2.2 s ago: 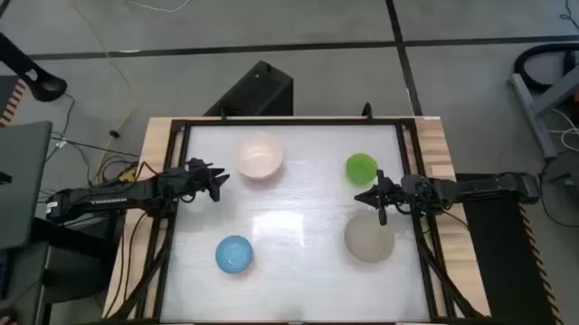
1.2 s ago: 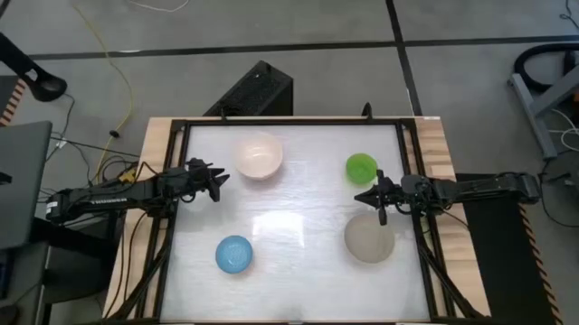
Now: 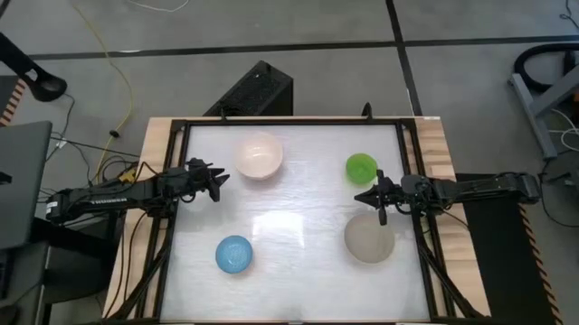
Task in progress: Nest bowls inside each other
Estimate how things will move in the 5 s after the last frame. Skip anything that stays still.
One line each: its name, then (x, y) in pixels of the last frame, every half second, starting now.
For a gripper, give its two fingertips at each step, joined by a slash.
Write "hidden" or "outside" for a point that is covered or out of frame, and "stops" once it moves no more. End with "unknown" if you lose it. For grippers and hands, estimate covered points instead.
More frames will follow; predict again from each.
beige bowl: (369, 238) (369, 238) (369, 238) (369, 238) (369, 238) (369, 238) (368, 240) (365, 240) (344, 221) (293, 181) (263, 151)
right gripper: (354, 197)/(354, 199) (354, 189)/(354, 192) (352, 200)/(354, 205) (359, 219)/(364, 227) (374, 217)/(380, 229) (376, 217)/(382, 227) (376, 220)/(380, 227) (375, 221)/(377, 224) (355, 201)/(357, 205) (306, 162)/(308, 165) (278, 134)/(280, 137)

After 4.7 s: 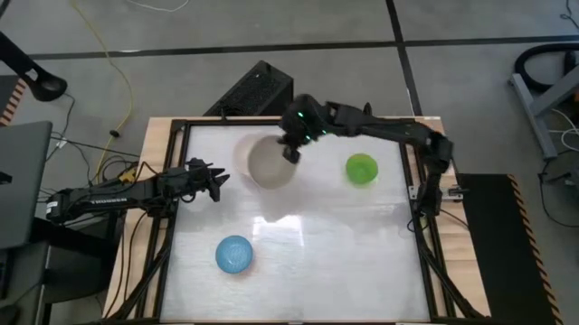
beige bowl: (271, 162) (257, 144) (257, 151) (255, 153) stops
right gripper: (286, 144)/(288, 147) (272, 127)/(274, 131) (272, 135)/(274, 138) (272, 136)/(273, 141) (274, 133)/(274, 141) (274, 135)/(274, 144) (263, 193)/(266, 203) (248, 250)/(254, 258) (243, 250)/(251, 258) (247, 255)/(250, 257) (242, 248)/(245, 251)

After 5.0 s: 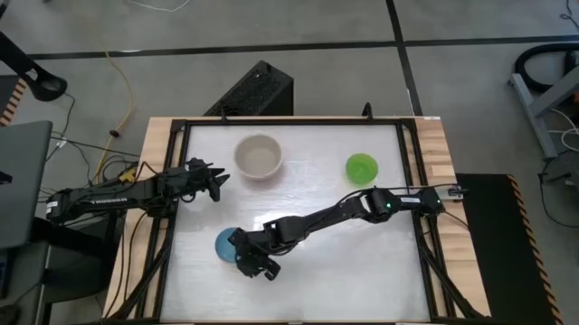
blue bowl: (233, 246) (251, 181) (254, 164) (257, 151) stops
right gripper: (242, 248)/(245, 251) (259, 188)/(261, 190) (261, 172)/(263, 174) (262, 160)/(265, 162) (262, 161)/(266, 163) (262, 162)/(266, 164) (259, 154)/(270, 162) (279, 145)/(289, 152) (306, 143)/(317, 150) (352, 162)/(362, 172) (361, 172)/(370, 182)

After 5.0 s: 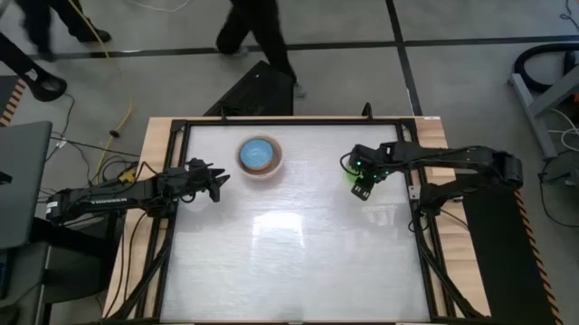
green bowl: (361, 169) (359, 171) (352, 165) (317, 153) (260, 142) (259, 146) (259, 149) (262, 152) stops
right gripper: (361, 172)/(370, 182) (360, 179)/(363, 181) (356, 174)/(358, 177) (322, 163)/(325, 166) (266, 153)/(269, 154) (265, 157)/(268, 158) (265, 160)/(268, 162) (266, 161)/(270, 163) (264, 158)/(273, 163) (263, 156)/(274, 162) (275, 167)/(286, 172)

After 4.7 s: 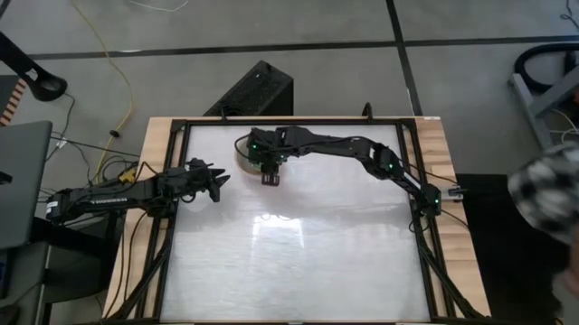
right gripper: (263, 156)/(274, 162) (283, 174)/(293, 179) (304, 191)/(313, 197) (324, 200)/(330, 205) (344, 207)/(346, 211) (355, 207)/(355, 210) (354, 197)/(354, 199) (354, 191)/(354, 193) stops

